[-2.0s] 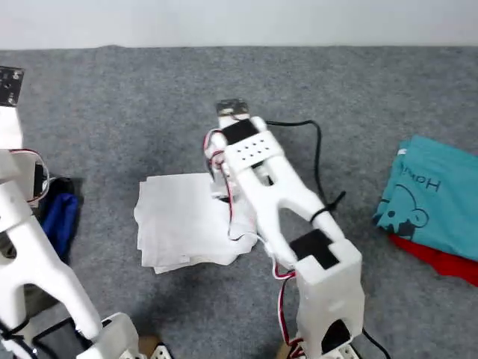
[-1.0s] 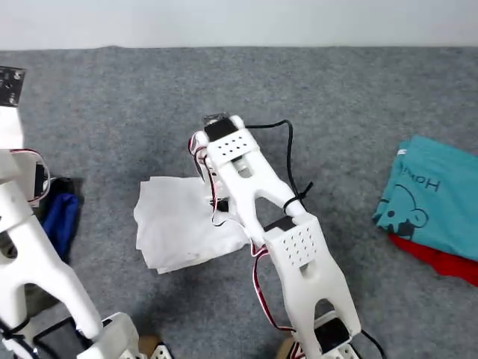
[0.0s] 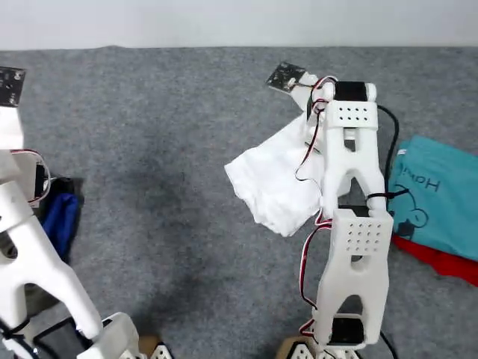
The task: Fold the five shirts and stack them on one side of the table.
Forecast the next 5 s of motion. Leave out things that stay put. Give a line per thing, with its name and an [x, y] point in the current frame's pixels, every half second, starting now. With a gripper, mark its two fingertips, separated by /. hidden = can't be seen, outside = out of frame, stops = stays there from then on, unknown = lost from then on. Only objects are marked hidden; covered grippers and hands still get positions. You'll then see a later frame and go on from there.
folded white shirt: [289, 173] [289, 170] [289, 170] [289, 170] [289, 170] [289, 170] [289, 170] [289, 169] [293, 170] [338, 165] [388, 169]
left gripper: [19, 191]/[36, 188] [20, 192]/[37, 190] [20, 192]/[37, 190] [20, 192]/[37, 190] [22, 192]/[39, 190] [28, 190]/[45, 189] [34, 189]/[50, 189] stops
right gripper: [320, 146]/[314, 150] [321, 143]/[310, 150] [301, 153]/[284, 163] [260, 167]/[243, 178] [260, 171]/[240, 179] [284, 177]/[259, 175] [308, 183]/[278, 171] [308, 180]/[288, 170] [309, 174]/[298, 170] [358, 156]/[350, 156] [413, 157]/[406, 157]

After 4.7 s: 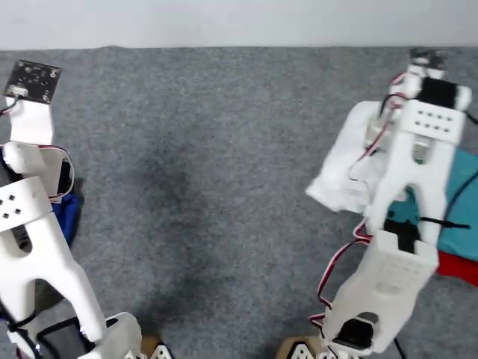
folded white shirt: [366, 161] [403, 175] [436, 187] [444, 194] [443, 198] [439, 199] stops
dark olive printed shirt: [26, 243] [26, 243] [26, 243] [26, 243] [26, 243] [26, 243] [26, 243] [26, 243] [26, 243] [26, 243] [20, 234]
left gripper: [36, 188]/[52, 188] [36, 188]/[52, 188] [36, 188]/[52, 188] [36, 188]/[52, 188] [36, 188]/[52, 188] [36, 188]/[52, 188] [36, 188]/[52, 188] [42, 187]/[59, 188] [19, 207]/[39, 207] [4, 234]/[22, 234] [2, 227]/[13, 228]
right gripper: [388, 146]/[381, 147] [430, 165]/[422, 164] [466, 183]/[458, 182] [475, 197]/[469, 191] [453, 197]/[438, 190] [428, 185]/[406, 179] [452, 198]/[430, 190] [470, 205]/[449, 197] [450, 217]/[428, 212] [424, 237]/[402, 234] [413, 241]/[392, 238]

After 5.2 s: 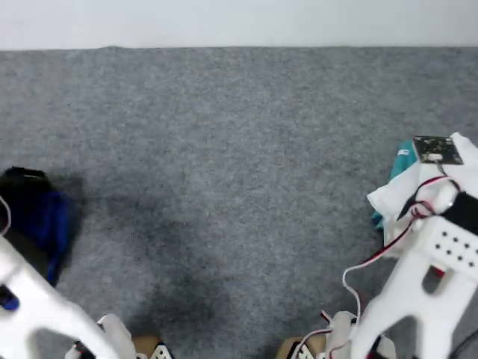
dark olive printed shirt: [16, 228] [22, 168] [22, 215] [21, 227] [18, 224] [25, 191] [86, 159] [149, 174] [148, 177] stops
left gripper: [0, 217]/[6, 218] [25, 81]/[34, 79] [4, 179]/[14, 180] [4, 230]/[15, 232] [5, 224]/[13, 226] [13, 142]/[20, 142] [113, 79]/[121, 80] [205, 105]/[222, 110] [139, 95]/[180, 104] [0, 142]/[30, 144] [0, 166]/[12, 167]
right gripper: [412, 239]/[391, 236] [406, 247]/[385, 244] [406, 247]/[385, 244] [404, 249]/[383, 247] [397, 248]/[377, 247] [389, 245]/[369, 245] [388, 245]/[367, 245] [377, 240]/[357, 243] [349, 230]/[330, 236] [255, 178]/[238, 188] [242, 178]/[228, 187]

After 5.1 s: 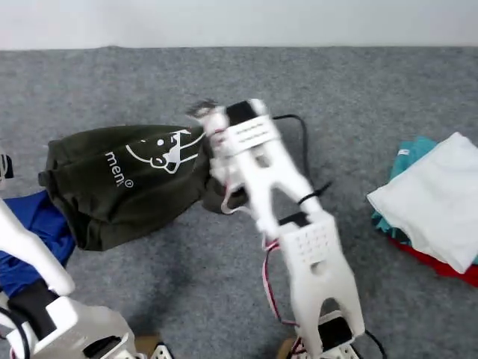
dark olive printed shirt: [148, 178] [149, 178] [149, 178] [149, 178] [149, 178] [152, 177] [155, 176] [159, 175] [164, 174] stops
left gripper: [0, 171]/[9, 172] [0, 169]/[8, 171] [0, 174]/[13, 177] [0, 178]/[14, 180] [0, 178]/[13, 180] [35, 191]/[51, 203] [71, 203]/[88, 226] [61, 217]/[76, 240] [53, 229]/[65, 252] [68, 224]/[77, 243] [99, 209]/[105, 219]
right gripper: [239, 178]/[226, 187] [293, 161]/[280, 172] [254, 178]/[239, 191] [232, 205]/[224, 217] [243, 205]/[239, 211] [270, 181]/[265, 187] [296, 158]/[291, 163] [304, 155]/[299, 160] [310, 150]/[305, 155] [310, 142]/[305, 148] [310, 142]/[305, 147]

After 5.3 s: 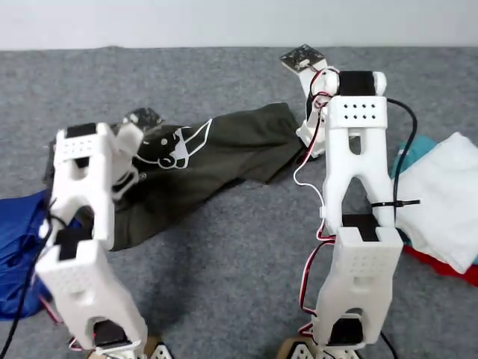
dark olive printed shirt: [167, 171] [173, 159] [172, 162] [172, 162] [172, 162] [176, 153] [181, 144] [179, 155] [185, 197] [187, 206] [186, 207]
left gripper: [118, 200]/[121, 205] [130, 153]/[134, 157] [131, 171]/[140, 187] [125, 179]/[137, 197] [132, 193]/[137, 200] [100, 164]/[105, 170] [68, 135]/[73, 141] [49, 154]/[53, 160] [64, 197]/[70, 209] [109, 241]/[119, 266] [132, 248]/[142, 274]
right gripper: [310, 141]/[305, 147] [308, 141]/[303, 147] [308, 141]/[303, 147] [308, 141]/[303, 147] [308, 141]/[303, 147] [321, 124]/[316, 130] [335, 107]/[329, 113] [332, 102]/[326, 108] [318, 118]/[313, 123] [332, 122]/[327, 128] [327, 126]/[322, 131]

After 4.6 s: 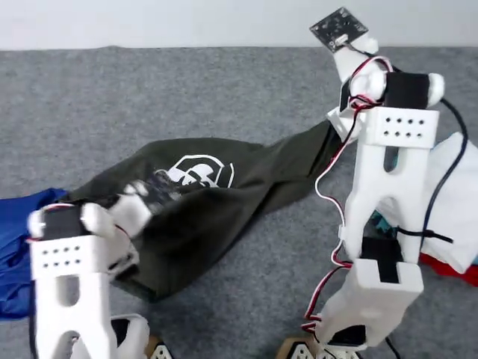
dark olive printed shirt: [187, 206] [185, 207] [184, 208] [183, 209] [184, 207] [182, 185] [177, 138] [193, 110] [216, 120] [222, 133] [228, 127]
left gripper: [119, 251]/[131, 278] [135, 247]/[145, 273] [151, 243]/[160, 269] [167, 239]/[175, 264] [165, 230]/[168, 238] [131, 178]/[134, 184] [59, 91]/[63, 97] [22, 33]/[28, 37] outside outside outside
right gripper: [336, 123]/[331, 128] [325, 127]/[320, 132] [314, 131]/[309, 136] [303, 135]/[298, 141] [303, 135]/[298, 141] [315, 115]/[310, 120] [345, 64]/[339, 70] [399, 11]/[407, 12] [464, 24]/[460, 29] [475, 19]/[465, 24] [477, 64]/[468, 67]

